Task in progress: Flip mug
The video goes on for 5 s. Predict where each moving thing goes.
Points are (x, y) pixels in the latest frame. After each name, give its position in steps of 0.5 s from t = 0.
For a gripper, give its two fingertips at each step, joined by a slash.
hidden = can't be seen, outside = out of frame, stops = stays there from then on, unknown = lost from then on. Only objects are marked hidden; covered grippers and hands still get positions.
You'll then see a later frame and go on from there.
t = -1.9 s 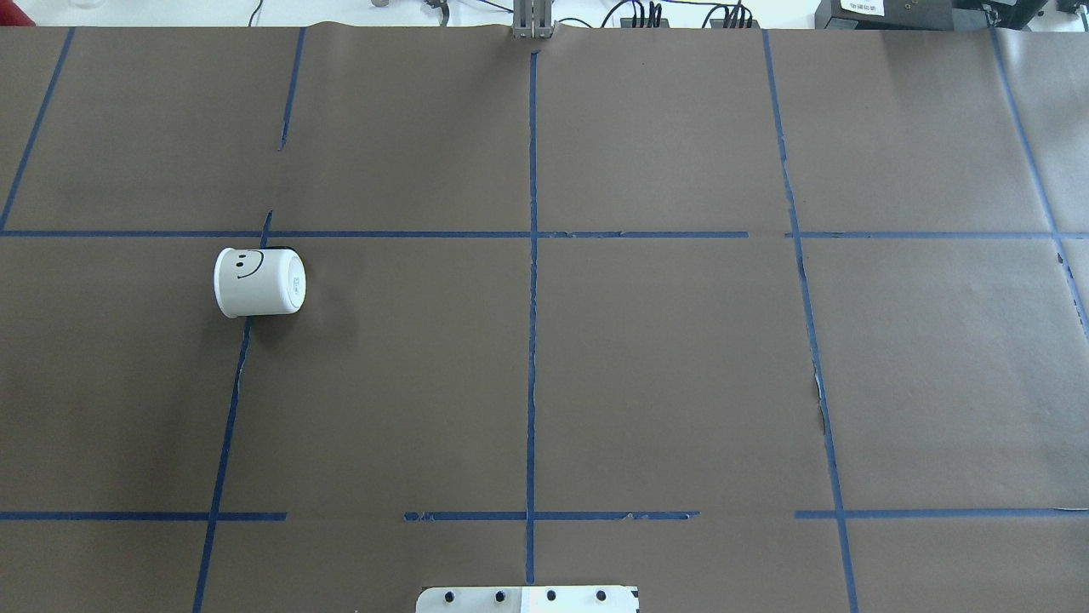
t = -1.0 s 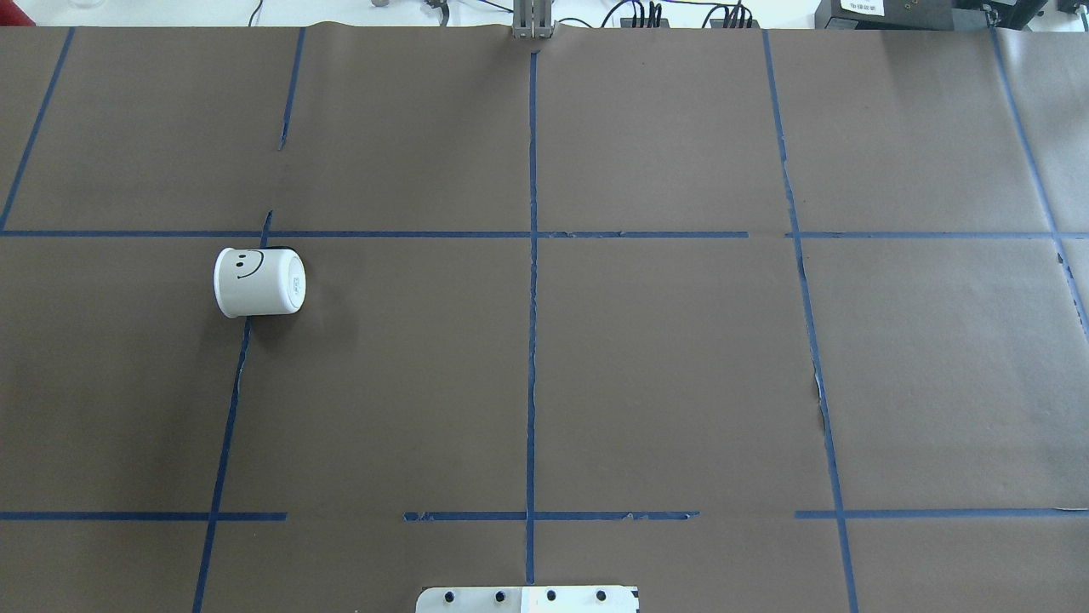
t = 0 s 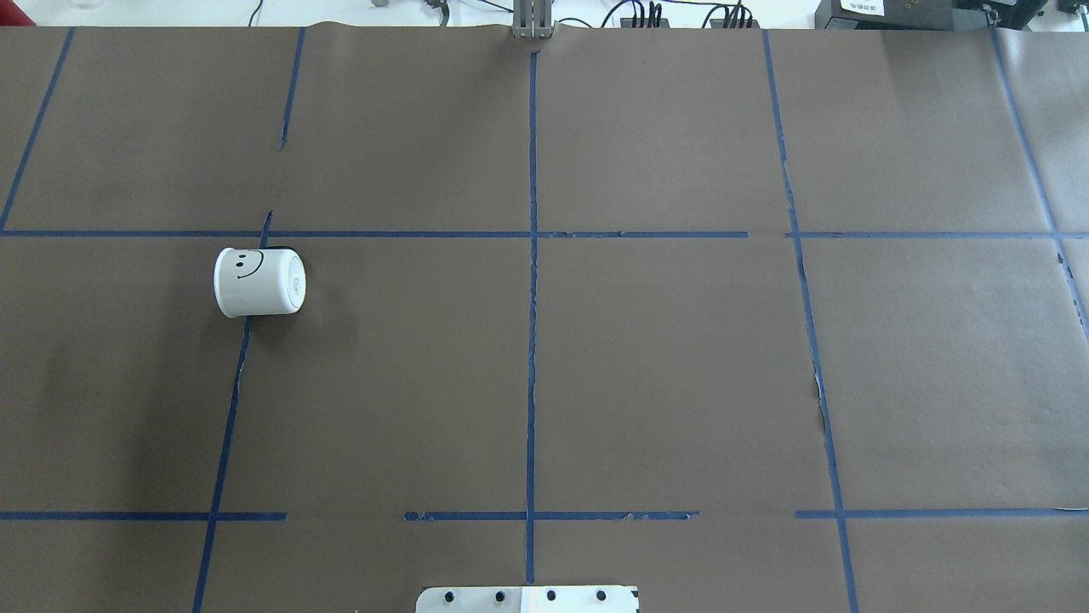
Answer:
robot's left gripper: outside outside outside (27, 274)/(52, 242) (89, 275)/(104, 251) (173, 264)/(188, 243) (192, 267)/(204, 246) (207, 274)/(217, 252) (225, 270)/(236, 250) (239, 274)/(249, 256) (251, 275)/(258, 264)

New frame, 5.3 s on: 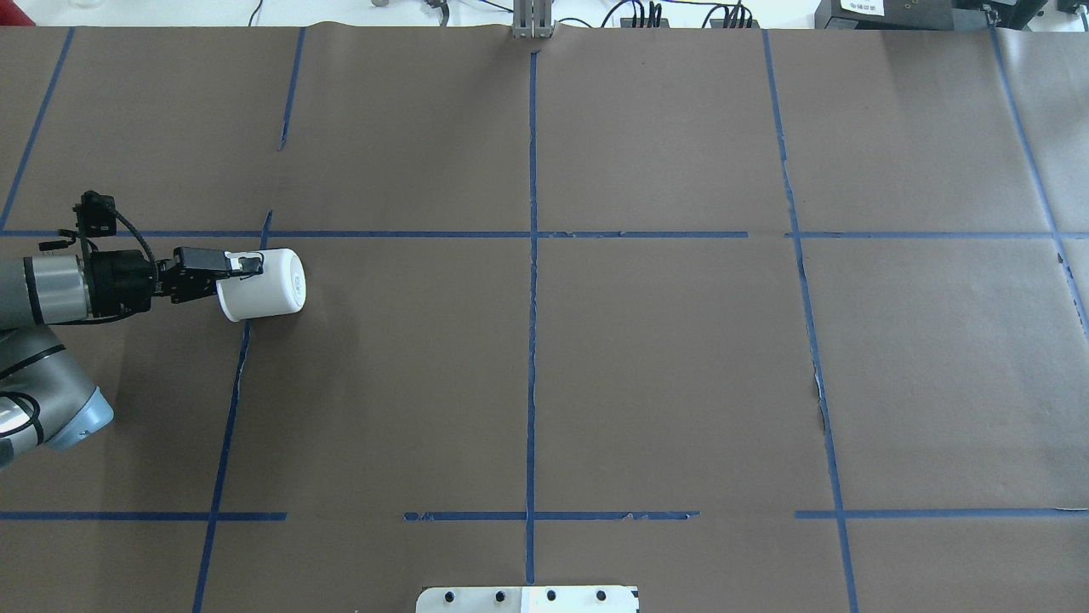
white smiley mug: (262, 284) (273, 277) (284, 269) (343, 253) (414, 235) (481, 275) (513, 298) (521, 310) (522, 322) stops
robot's left gripper: (255, 273)/(260, 266) (259, 266)/(260, 264) (272, 256)/(273, 254) (342, 214)/(344, 211) (438, 197)/(441, 194) (507, 250)/(511, 247) (548, 287)/(552, 286) (545, 299)/(550, 298) (548, 314)/(552, 313) (550, 320)/(555, 319) (538, 321)/(572, 315)

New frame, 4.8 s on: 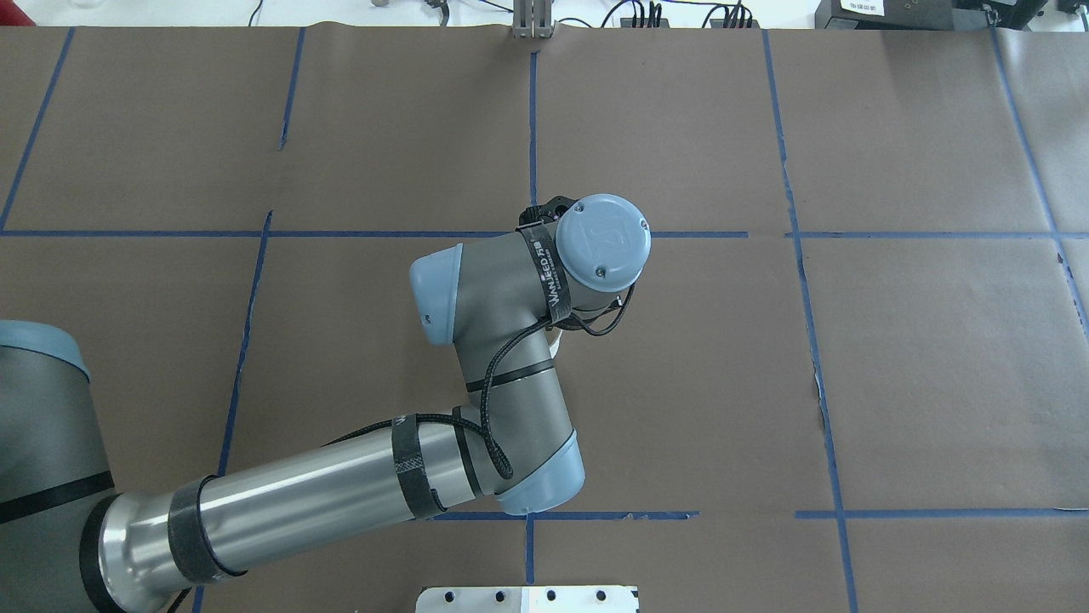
robot's left gripper: (547, 321)/(559, 319) (525, 309)/(589, 298) (453, 238)/(530, 230) (280, 130)/(365, 134) (59, 108)/(142, 122) outside outside outside outside outside outside

